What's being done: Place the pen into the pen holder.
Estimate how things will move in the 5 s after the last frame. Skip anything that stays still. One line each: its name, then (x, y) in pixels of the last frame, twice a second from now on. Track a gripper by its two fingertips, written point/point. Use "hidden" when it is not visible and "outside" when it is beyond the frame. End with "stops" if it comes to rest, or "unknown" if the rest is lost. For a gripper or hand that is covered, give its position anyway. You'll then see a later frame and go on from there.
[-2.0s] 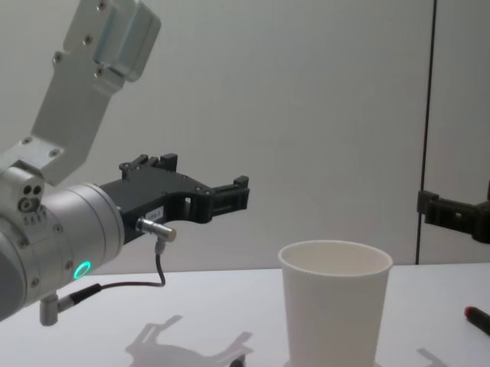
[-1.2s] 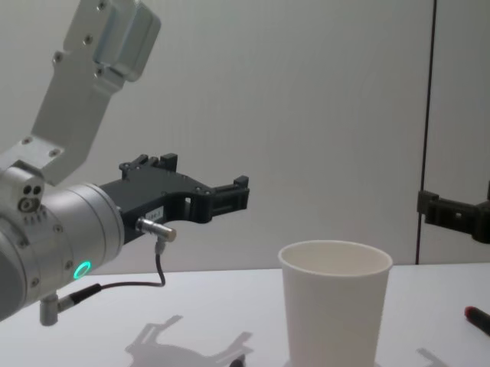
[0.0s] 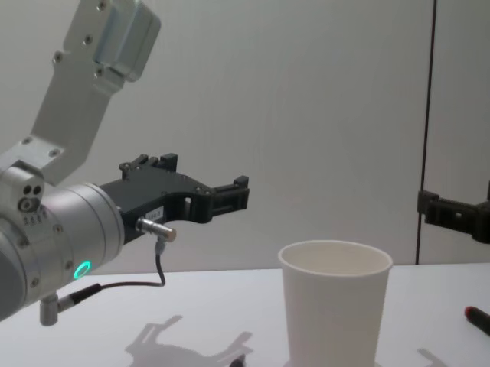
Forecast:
right gripper: (423, 203)/(488, 191) (423, 203)/(488, 191) (429, 208)/(488, 198) (436, 233)/(488, 223) (444, 258)/(488, 247) (451, 280)/(488, 269) (457, 294)/(488, 281) (457, 312)/(488, 297) (453, 327)/(488, 311) (453, 330)/(488, 315) (456, 330)/(488, 316)

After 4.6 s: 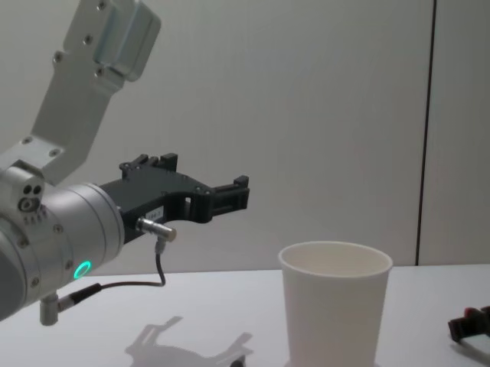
black marker with red ends: (481, 321) (481, 321) (481, 321) (481, 321) (481, 321) (481, 323) (480, 326) (476, 320) (471, 308) (465, 296) (427, 215)
right gripper: (454, 330)/(488, 315) (456, 330)/(488, 316) (458, 330)/(488, 316) (461, 330)/(487, 317) (464, 329)/(487, 317) (467, 328)/(487, 318) (473, 328)/(487, 319) (465, 316)/(478, 307) (449, 295)/(462, 288) (433, 274)/(446, 268) (387, 183)/(400, 178)

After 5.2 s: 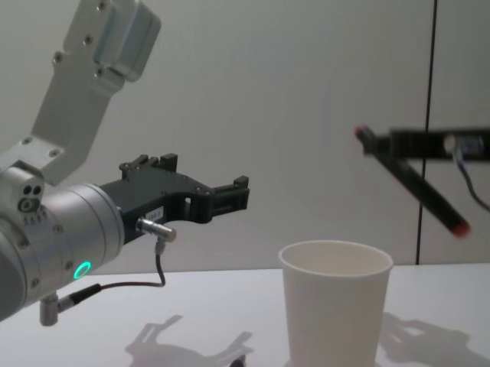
black marker with red ends: (412, 182) (376, 67) (372, 37) (384, 65) (372, 99) (356, 125) (337, 147) (317, 178) (310, 208) (318, 235) (329, 260)
white paper cup: (335, 306) (335, 306) (335, 306) (335, 306) (335, 306) (335, 306) (335, 306) (335, 306) (324, 305) (333, 305) (345, 307)
right gripper: (368, 146)/(382, 142) (345, 42)/(359, 41) (341, 2)/(355, 0) (346, 11)/(361, 6) (335, 45)/(351, 40) (320, 75)/(337, 70) (304, 99)/(321, 94) (285, 133)/(302, 128) (276, 162)/(293, 158) (288, 170)/(309, 167) (300, 172)/(329, 171)

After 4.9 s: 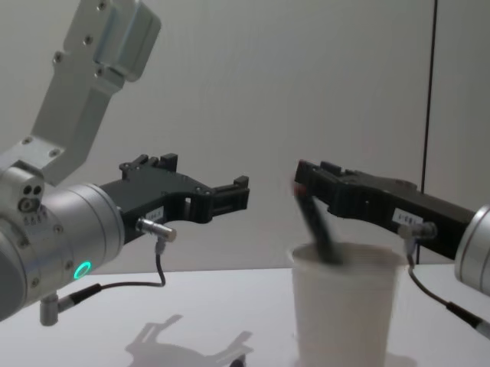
black marker with red ends: (327, 256) (337, 273) (341, 280) stops
left gripper: (170, 164)/(242, 189) (170, 164)/(242, 189) (170, 164)/(242, 189) (170, 164)/(242, 189) (170, 164)/(242, 189) (170, 166)/(242, 191) (170, 169)/(241, 193) (173, 188)/(245, 213) (180, 233)/(254, 259) (188, 278)/(263, 306) (192, 312)/(272, 343)
right gripper: (302, 172)/(326, 171) (292, 173)/(341, 173) (319, 150)/(380, 151) (369, 113)/(434, 114) (419, 76)/(488, 76) (421, 125)/(488, 121) (422, 173)/(488, 165) (423, 203)/(488, 191) stops

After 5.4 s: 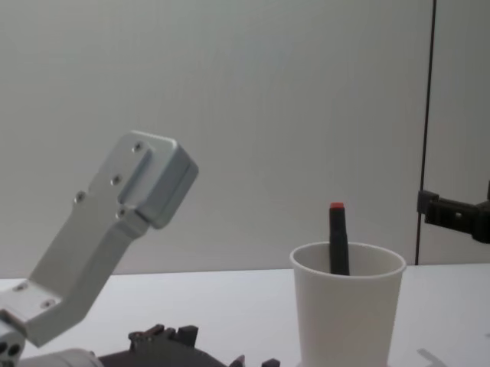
left gripper: (188, 336)/(270, 365) (179, 356)/(261, 365) (172, 365)/(254, 365) (168, 365)/(249, 365) (165, 365)/(247, 365) (164, 365)/(247, 365) (166, 365)/(249, 365) (170, 365)/(252, 365) (173, 365)/(249, 365) (183, 365)/(236, 365) (196, 365)/(227, 365)

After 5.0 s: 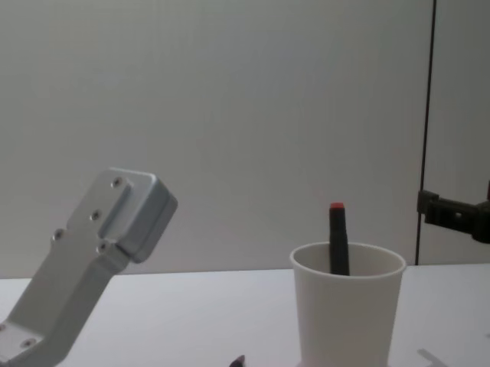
black pen with silver tip: (237, 362) (240, 363) (240, 363) (204, 354) (168, 296) (156, 214) (169, 143) (175, 107) (176, 104) (177, 100) (178, 97)
left gripper: (196, 365)/(227, 365) (205, 365)/(221, 365) (205, 365)/(217, 365) (187, 348)/(201, 351) (165, 279)/(181, 287) (152, 198)/(168, 206) (162, 126)/(181, 133) (168, 88)/(186, 94) (168, 84)/(187, 90) (169, 80)/(188, 86) (169, 77)/(188, 83)
right gripper: (423, 203)/(488, 191) (423, 203)/(488, 191) (423, 203)/(488, 191) (423, 203)/(488, 191) (423, 203)/(488, 191) (423, 203)/(488, 191) (420, 189)/(488, 181) (413, 156)/(482, 156) (404, 152)/(473, 154) (395, 148)/(464, 152) (388, 144)/(456, 151)

